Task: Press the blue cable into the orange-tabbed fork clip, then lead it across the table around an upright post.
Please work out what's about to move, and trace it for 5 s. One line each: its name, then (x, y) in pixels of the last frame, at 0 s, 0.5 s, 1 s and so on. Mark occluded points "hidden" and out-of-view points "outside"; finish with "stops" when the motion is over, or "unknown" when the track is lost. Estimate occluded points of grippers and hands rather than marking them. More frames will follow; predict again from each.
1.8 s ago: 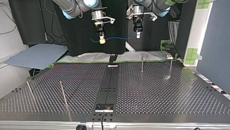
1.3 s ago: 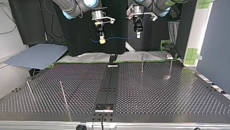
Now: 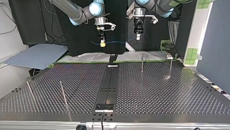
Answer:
blue cable: (130, 40) (131, 42) (132, 46) (133, 47) (133, 49) (132, 51) (132, 52) (131, 54) (130, 55) (130, 55) (129, 56)
robot's left gripper: (138, 39) (144, 41) (149, 45) (150, 44) (147, 49) (148, 51) (147, 52) (150, 56) (151, 57) (150, 59) (152, 61)
robot's right gripper: (103, 44) (105, 51) (107, 52) (107, 52) (107, 55) (106, 54) (104, 56) (104, 56) (102, 56) (102, 56) (99, 58)

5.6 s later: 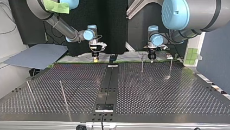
robot's left gripper: (152, 62) (154, 60) (150, 57) (150, 53) (148, 51) (147, 51) (146, 51) (145, 51) (142, 51) (137, 53) (136, 55)

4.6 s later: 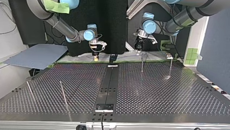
blue cable: (128, 56) (128, 56) (128, 56) (128, 57) (127, 58) (127, 59) (127, 59) (127, 58) (127, 58) (125, 61) (124, 65)
robot's left gripper: (137, 53) (136, 55) (135, 55) (135, 57) (133, 59) (132, 62) (132, 61) (134, 60) (134, 60) (129, 62) (128, 66)
robot's right gripper: (97, 59) (96, 59) (96, 59) (96, 59) (96, 59) (96, 59) (97, 59) (97, 59) (97, 59) (96, 63) (94, 66)

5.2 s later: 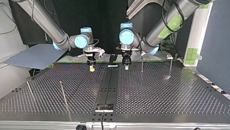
blue cable: (123, 66) (120, 72) (116, 76) (111, 81) (104, 87) (100, 92) (95, 95) (93, 94) (90, 92) (87, 93) (87, 90)
robot's left gripper: (127, 69) (126, 75) (125, 76) (123, 83) (117, 90) (108, 95) (102, 101) (96, 99) (90, 97) (86, 99) (80, 96)
robot's right gripper: (93, 69) (91, 75) (86, 82) (75, 90) (56, 95) (47, 94) (38, 94) (31, 94) (27, 93) (21, 91) (22, 90)

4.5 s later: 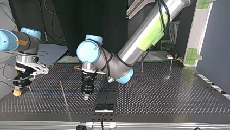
blue cable: (87, 93) (87, 90) (91, 85) (93, 83) (94, 82) (94, 83) (94, 83) (94, 83) (94, 83) (93, 83) (92, 84)
robot's left gripper: (86, 99) (80, 96) (81, 93) (84, 89) (86, 88) (86, 88) (87, 87) stops
robot's right gripper: (21, 91) (22, 90) (31, 85) (44, 79) (50, 76) (53, 75) (54, 73) (57, 70) (61, 66) (62, 62) (61, 56)

